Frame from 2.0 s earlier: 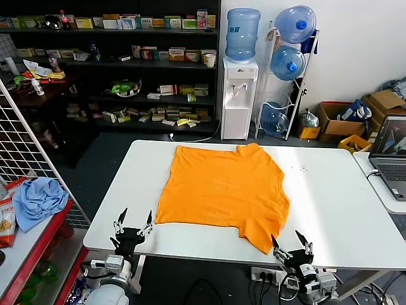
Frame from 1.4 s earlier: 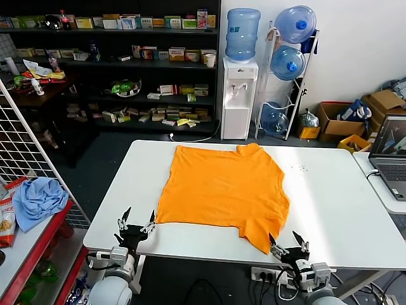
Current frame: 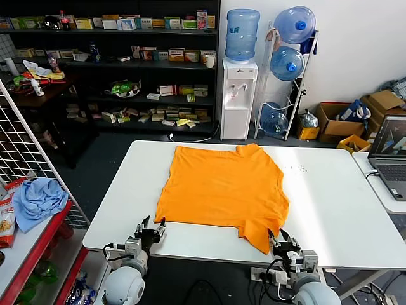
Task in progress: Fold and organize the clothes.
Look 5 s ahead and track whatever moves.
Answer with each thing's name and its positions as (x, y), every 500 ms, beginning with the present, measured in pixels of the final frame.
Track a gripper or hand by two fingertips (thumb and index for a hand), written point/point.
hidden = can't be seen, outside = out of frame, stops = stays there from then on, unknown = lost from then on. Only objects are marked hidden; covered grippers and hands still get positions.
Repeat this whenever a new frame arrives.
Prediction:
orange T-shirt: (226, 189) (224, 193) (223, 196) (223, 197) (223, 197) (223, 193) (223, 191) (224, 191) (224, 191) (224, 191) (223, 195)
robot's left gripper: (148, 218)/(164, 220) (154, 220)/(157, 220) (152, 219)/(154, 219) (149, 231)/(151, 231) (151, 224)/(153, 225) (153, 209)/(154, 209) (159, 198)/(160, 199) (161, 196)/(166, 197) (149, 203)/(168, 206) (149, 209)/(163, 210) (155, 214)/(156, 214)
robot's right gripper: (280, 234)/(269, 233) (273, 235)/(272, 235) (279, 239)/(277, 239) (287, 250)/(285, 251) (287, 230)/(285, 231) (284, 208)/(282, 209) (280, 198)/(278, 198) (288, 201)/(281, 202) (302, 217)/(281, 220) (294, 220)/(282, 222) (293, 225)/(291, 226)

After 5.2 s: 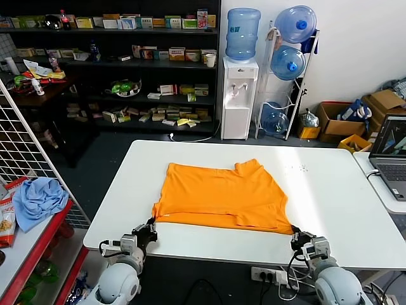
orange T-shirt: (223, 198) (224, 207) (224, 209) (225, 210) (225, 210) (225, 210) (223, 210) (221, 209) (219, 210) (219, 215) (220, 219)
human hand on the left: outside outside outside outside outside outside outside (44, 39)/(50, 45) (137, 45)/(143, 51) (212, 47)/(218, 53) outside
robot's left gripper: (154, 217)/(155, 217) (152, 225)/(154, 226) (147, 231)/(157, 233) (143, 207)/(166, 211) (154, 179)/(175, 182) (156, 172)/(176, 174) (160, 176)/(178, 178) (162, 178)/(169, 179) (160, 177)/(161, 177) (157, 189)/(158, 189) (156, 205)/(159, 206)
robot's right gripper: (295, 228)/(293, 228) (300, 240)/(298, 240) (306, 241)/(296, 243) (307, 207)/(284, 211) (288, 175)/(268, 177) (272, 173)/(254, 174) (262, 178)/(251, 178) (257, 176)/(255, 176) (264, 175)/(262, 176) (279, 202)/(277, 202) (286, 225)/(280, 226)

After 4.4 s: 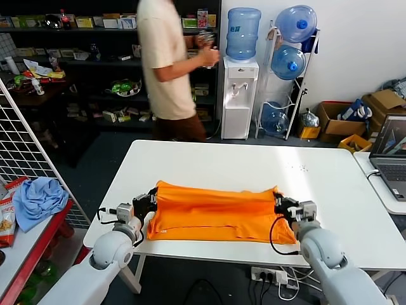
orange T-shirt: (219, 215) (220, 218) (221, 222) (222, 224) (222, 224) (208, 221) (191, 218) (180, 214) (186, 213) (194, 214) (197, 217)
robot's left gripper: (156, 186)/(158, 186) (158, 204)/(160, 204) (146, 212)/(160, 214) (145, 219)/(166, 219) (156, 220)/(164, 220) (151, 213)/(153, 213) (111, 195)/(113, 195) (124, 189)/(126, 189) (165, 194)/(167, 194) (202, 200)/(204, 200) (215, 209)/(230, 209)
robot's right gripper: (276, 195)/(275, 195) (284, 224)/(281, 224) (291, 223)/(274, 226) (293, 223)/(269, 227) (291, 223)/(267, 227) (290, 220)/(266, 224) (287, 216)/(263, 220) (288, 218)/(264, 222) (291, 220)/(267, 223) (293, 219)/(269, 222) (294, 217)/(270, 220)

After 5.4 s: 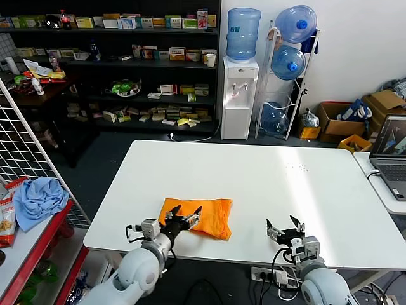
orange T-shirt: (197, 217) (197, 217) (197, 217) (200, 217) (183, 214) (143, 204) (99, 193) (80, 188) (99, 192) (128, 198) (160, 202)
gray plastic trash bag: (309, 120) (309, 120) (309, 120) (309, 120) (309, 120) (309, 120) (309, 120) (311, 118) (315, 113) (313, 117) (310, 121)
human hand on the left: outside outside outside (353, 83)/(348, 84) (327, 92)/(323, 94) (320, 97)/(316, 97) (320, 100)/(316, 99) (321, 100)/(317, 99) (323, 96)/(320, 94) (339, 90)/(335, 90) (347, 90)/(342, 91)
human hand on the right: outside outside outside (371, 109)/(374, 112) (385, 110)/(388, 115) (390, 112)/(394, 117) (392, 115)/(396, 119) (393, 116)/(397, 121) (394, 116)/(398, 120) (394, 115)/(398, 119) outside
robot's left gripper: (185, 207)/(206, 208) (159, 207)/(180, 207) (160, 210)/(179, 210) (169, 211)/(178, 212) (161, 208)/(163, 208) (110, 194)/(113, 195) (63, 178)/(66, 179) (55, 172)/(58, 173) (95, 182)/(97, 184) (141, 193)/(144, 194) (192, 210)/(194, 211)
robot's right gripper: (292, 218)/(268, 221) (293, 219)/(270, 222) (294, 219)/(271, 222) (292, 218)/(269, 221) (290, 216)/(266, 220) (281, 212)/(258, 217) (273, 210)/(250, 215) (273, 212)/(251, 216) (278, 214)/(255, 219) (286, 217)/(262, 221) (297, 218)/(273, 222)

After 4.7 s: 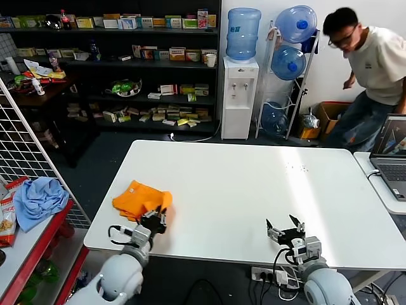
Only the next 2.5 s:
orange T-shirt: (141, 201) (173, 203) (205, 204) (211, 205) stops
human hand on the left: (348, 88)/(344, 89) (346, 91)/(342, 92) (344, 95)/(339, 96) outside outside outside
robot's left gripper: (159, 202)/(162, 203) (211, 208)/(214, 209) (223, 189)/(236, 190) (199, 185)/(222, 185) (149, 193)/(173, 196) (133, 195)/(157, 201)
robot's right gripper: (290, 217)/(267, 221) (301, 219)/(277, 222) (301, 217)/(277, 220) (300, 210)/(276, 213) (302, 201)/(278, 203) (307, 200)/(283, 202)

